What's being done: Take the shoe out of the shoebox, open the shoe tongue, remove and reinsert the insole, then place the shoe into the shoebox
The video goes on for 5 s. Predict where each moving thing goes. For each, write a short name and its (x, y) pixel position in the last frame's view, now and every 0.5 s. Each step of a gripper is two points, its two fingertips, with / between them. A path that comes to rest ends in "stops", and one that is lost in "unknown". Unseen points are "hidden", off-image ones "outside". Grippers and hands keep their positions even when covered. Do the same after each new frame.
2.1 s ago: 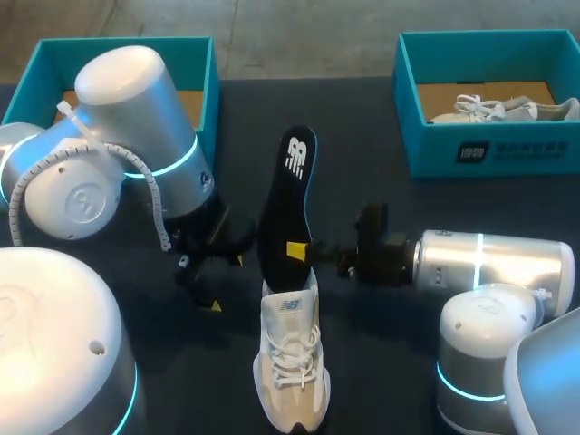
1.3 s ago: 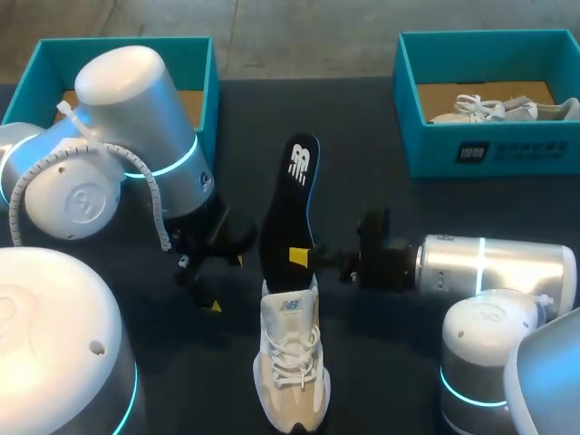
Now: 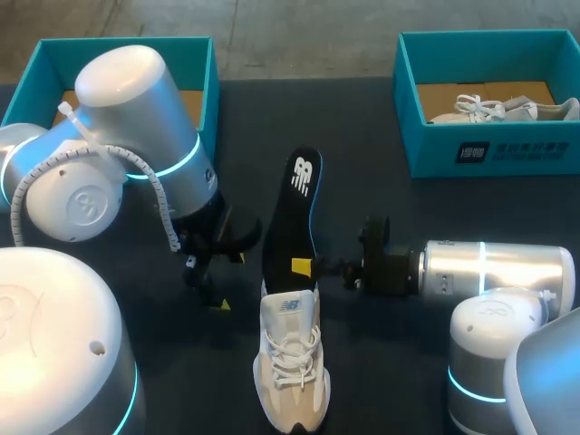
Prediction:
black insole: (292, 234) (292, 235) (294, 240) (290, 246) (288, 250) (285, 253) (282, 252) (283, 250) stops
robot's right gripper: (292, 266)/(293, 265) (292, 267)/(292, 266) (295, 272)/(295, 272) (290, 281)/(291, 280) (289, 287)/(289, 287) (288, 290)/(288, 290) (285, 289)/(285, 289) (283, 290)/(284, 287) (280, 284)/(281, 281) (278, 277)/(279, 274) (278, 265)/(279, 262)

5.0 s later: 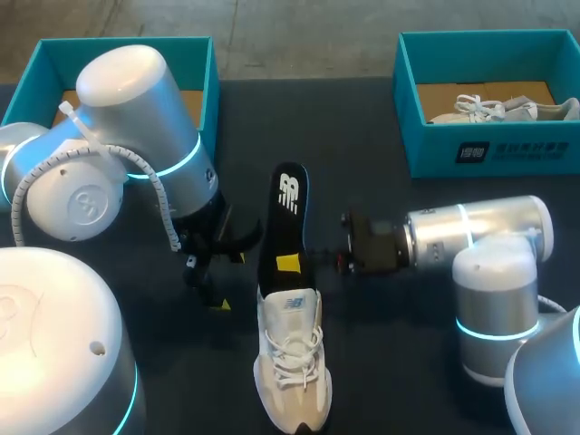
black insole: (286, 248) (288, 250) (289, 262) (289, 271) (288, 271) (288, 271) (289, 269) (289, 276) (290, 285) (290, 293) (290, 293)
robot's right gripper: (278, 265)/(279, 262) (281, 263)/(281, 263) (283, 276)/(283, 275) (279, 286)/(279, 286) (278, 285)/(278, 284) (276, 279)/(277, 277) (277, 266)/(278, 264) (279, 270)/(280, 270) (279, 286)/(279, 286) (275, 283)/(277, 282) (275, 277)/(277, 275)

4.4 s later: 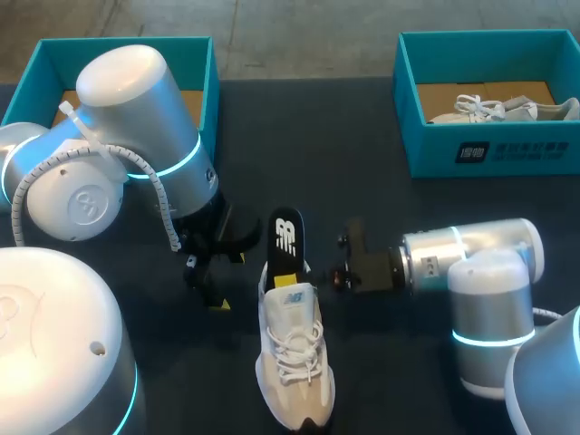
black insole: (290, 293) (290, 293) (290, 293) (290, 301) (290, 311) (291, 318) (292, 324) (293, 329) (293, 334) stops
robot's right gripper: (275, 285)/(276, 283) (275, 278)/(277, 276) (278, 263)/(279, 262) (281, 277)/(281, 276) (275, 287)/(275, 287) (272, 279)/(274, 277) (277, 266)/(278, 265) (282, 273)/(282, 273) (277, 289)/(278, 289) (274, 280)/(277, 278) (277, 273)/(278, 272)

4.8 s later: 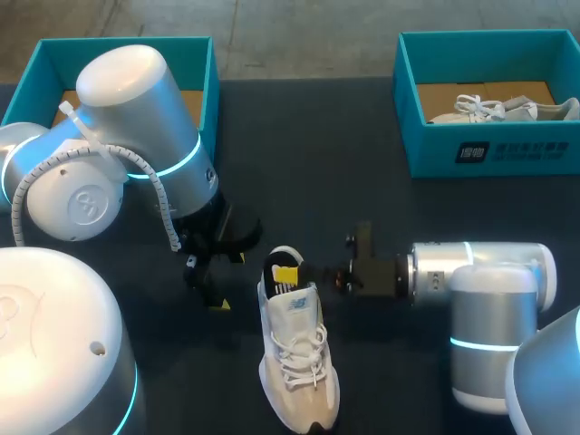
robot's left gripper: (237, 265)/(225, 307) (237, 265)/(225, 307) (237, 265)/(225, 307) (237, 265)/(225, 307) (237, 265)/(225, 307) (237, 265)/(225, 307) (237, 265)/(225, 307) (237, 265)/(225, 307) (237, 265)/(225, 307) (232, 259)/(217, 300) (205, 224)/(182, 263)
robot's right gripper: (276, 275)/(278, 273) (277, 282)/(277, 281) (275, 288)/(276, 287) (275, 278)/(279, 273) (282, 273)/(282, 272) (278, 285)/(279, 284) (273, 277)/(284, 268) (279, 276)/(292, 266) (289, 271)/(304, 262) (302, 257)/(320, 253) (307, 253)/(312, 253)

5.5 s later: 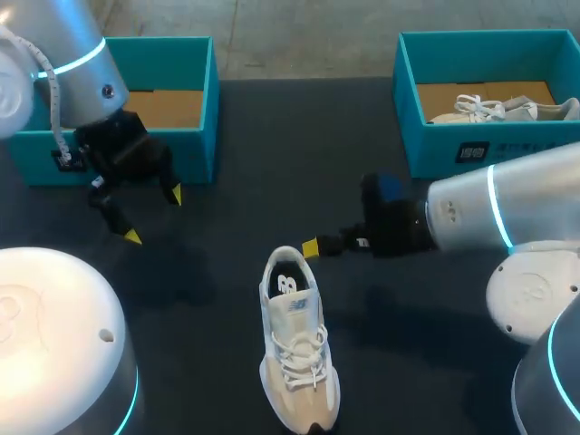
robot's left gripper: (173, 206)/(138, 241) (173, 194)/(141, 230) (156, 183)/(120, 217) stops
robot's right gripper: (305, 252)/(305, 252) (303, 255)/(303, 255) (290, 256)/(290, 256) (279, 261)/(279, 261) (279, 266)/(279, 266) (272, 273)/(272, 273) (272, 277)/(272, 277) (268, 277)/(268, 277) (269, 281)/(269, 281) (273, 282)/(273, 282) (288, 275)/(288, 275)

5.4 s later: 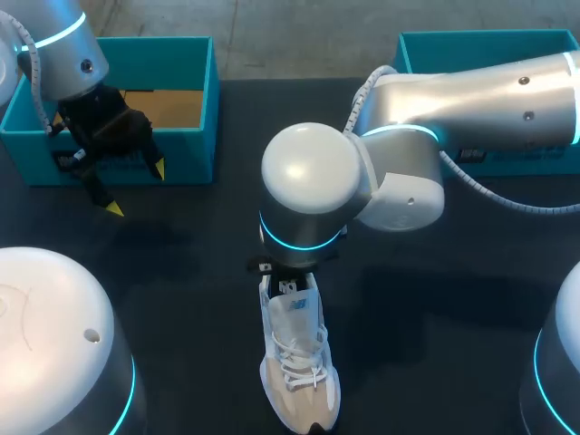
robot's right gripper: (287, 278)/(287, 278) (281, 281)/(281, 281) (282, 285)/(282, 285) (286, 280)/(286, 280) (284, 290)/(284, 290) (275, 298)/(275, 298) (280, 299)/(280, 299) (284, 297)/(284, 297) (282, 291)/(282, 291) (287, 291)/(287, 291) (286, 302)/(300, 299)

